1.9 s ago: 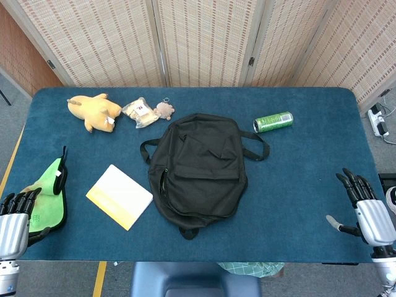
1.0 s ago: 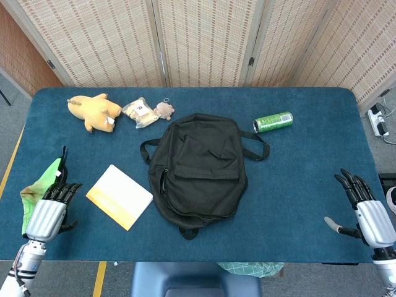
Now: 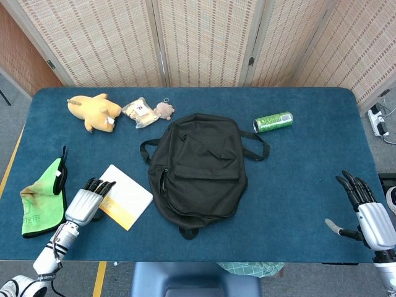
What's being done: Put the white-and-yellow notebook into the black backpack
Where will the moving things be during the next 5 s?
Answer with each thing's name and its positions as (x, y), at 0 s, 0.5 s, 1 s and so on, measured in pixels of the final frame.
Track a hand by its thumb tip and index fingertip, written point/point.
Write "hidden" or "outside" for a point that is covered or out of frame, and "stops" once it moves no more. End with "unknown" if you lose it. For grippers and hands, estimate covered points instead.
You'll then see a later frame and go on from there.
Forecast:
white-and-yellow notebook: (119, 197) (120, 197) (125, 195) (131, 190) (135, 184) (134, 181) (133, 183) (129, 183) (118, 182) (123, 188) (128, 191)
left robot hand: (105, 212)/(116, 182) (109, 212)/(118, 180) (114, 210)/(123, 183) (120, 207)/(127, 183) (124, 201)/(129, 181) (123, 198)/(124, 185) (121, 198)/(120, 190) (117, 201)/(115, 195) (104, 202)/(102, 197) (107, 208)/(105, 203) (112, 211)/(110, 207)
right robot hand: (325, 220)/(336, 176) (327, 220)/(337, 177) (329, 221)/(341, 178) (331, 222)/(344, 179) (333, 223)/(346, 180) (332, 223)/(345, 180) (331, 223)/(343, 180) (327, 223)/(338, 180) (316, 224)/(322, 181) (281, 226)/(275, 186) (239, 221)/(226, 186)

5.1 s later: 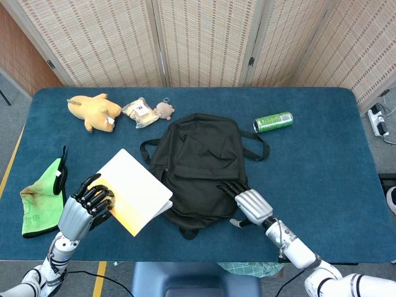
white-and-yellow notebook: (129, 192) (130, 193) (131, 193) (132, 193) (138, 197) (154, 206) (171, 212) (184, 203) (187, 188) (185, 178) (187, 177)
left robot hand: (113, 211)/(111, 207) (114, 211)/(112, 208) (115, 212)/(113, 208) (116, 211)/(114, 208) (121, 215)/(118, 211) (134, 221)/(133, 217) (151, 223)/(150, 220) (167, 215)/(166, 211) (174, 201)/(177, 195) (174, 190)/(177, 183) (182, 190)/(185, 184)
right robot hand: (230, 220)/(217, 186) (225, 217)/(212, 182) (225, 213)/(214, 179) (219, 208)/(210, 177) (212, 188)/(206, 174) (207, 165)/(201, 156) (203, 152)/(196, 145) (201, 148)/(194, 142) (198, 150)/(191, 142) (196, 156)/(187, 148) (194, 158)/(186, 150)

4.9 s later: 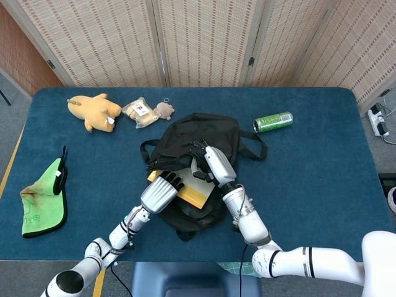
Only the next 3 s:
left robot hand: (181, 191)/(184, 185) (187, 187)/(191, 179) (180, 191)/(188, 173) (166, 197)/(176, 173) (136, 200)/(140, 177) (93, 195)/(92, 169) (56, 197)/(51, 171)
right robot hand: (194, 158)/(186, 150) (194, 160)/(186, 151) (198, 157)/(190, 149) (202, 157)/(194, 148) (202, 178)/(200, 158) (220, 206)/(218, 164) (277, 191)/(273, 161)

